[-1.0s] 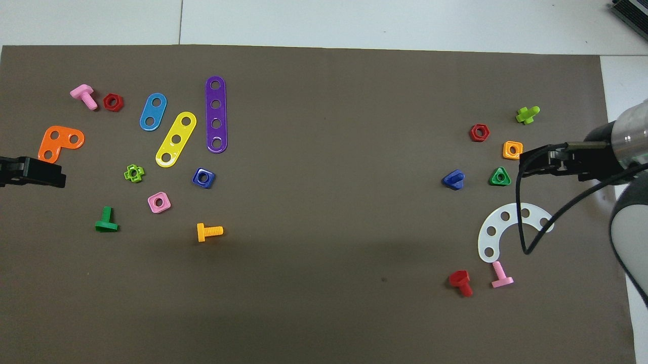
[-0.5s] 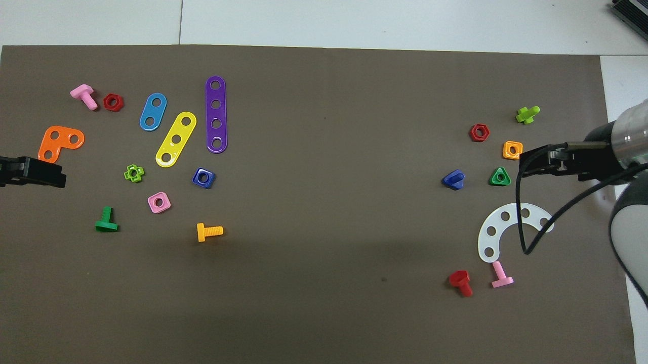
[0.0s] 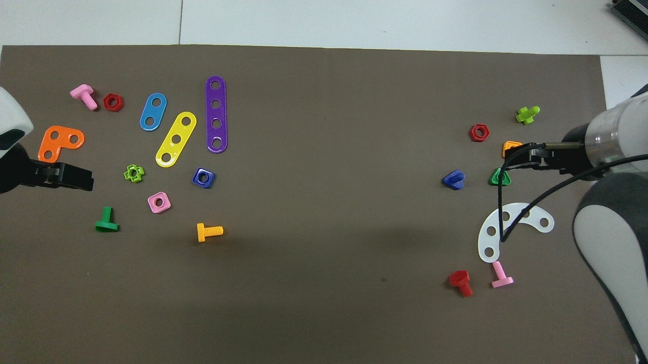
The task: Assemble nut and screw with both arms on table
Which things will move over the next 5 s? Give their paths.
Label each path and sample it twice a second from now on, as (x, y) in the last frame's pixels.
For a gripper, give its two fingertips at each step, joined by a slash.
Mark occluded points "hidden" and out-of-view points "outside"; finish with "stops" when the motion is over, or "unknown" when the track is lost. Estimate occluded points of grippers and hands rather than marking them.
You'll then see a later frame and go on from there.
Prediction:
blue square nut: (204, 178) (204, 178) (204, 178) (204, 178) (205, 178) hidden (207, 181) (206, 174) (228, 173) (268, 180) (317, 201)
blue triangular-head screw: (454, 180) (454, 180) (454, 180) (453, 180) (451, 181) (428, 185) (379, 199) hidden hidden (337, 211) (337, 211)
robot's left gripper: (89, 182)/(35, 179) (138, 176)/(90, 168) (187, 172)/(150, 159) (199, 178)/(168, 161) (212, 179)/(182, 164) (219, 184)/(193, 170) (213, 182)/(198, 174) (212, 175)/(195, 171) (236, 166)/(217, 167) (276, 171)/(258, 175) (327, 195)/(310, 202)
robot's right gripper: (558, 168)/(508, 164) (527, 166)/(484, 163) (493, 162)/(457, 161) (471, 168)/(442, 169) (460, 173)/(445, 174) (446, 177)/(438, 178) (380, 194)/(373, 194) (349, 203)/(341, 203) (347, 205)/(334, 205) (394, 181)/(355, 176) (491, 169)/(446, 160)

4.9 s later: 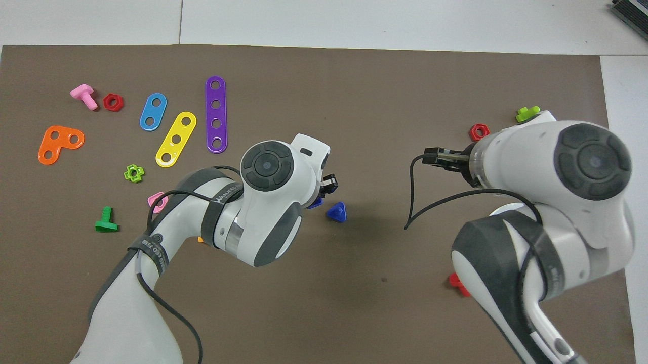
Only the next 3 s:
blue square nut: (314, 199) (337, 212) hidden hidden (338, 209) stops
robot's left gripper: (322, 192)/(305, 199) (346, 201)/(329, 209) (347, 203)/(331, 210) (346, 203)/(329, 210) (319, 158)/(287, 174) (201, 164)/(161, 171) (82, 134)/(28, 128)
robot's right gripper: (481, 169)/(437, 160) (555, 168)/(505, 163) (586, 164)/(531, 160) (586, 171)/(531, 168) (589, 171)/(534, 168) (591, 170)/(536, 167) (588, 176)/(534, 173)

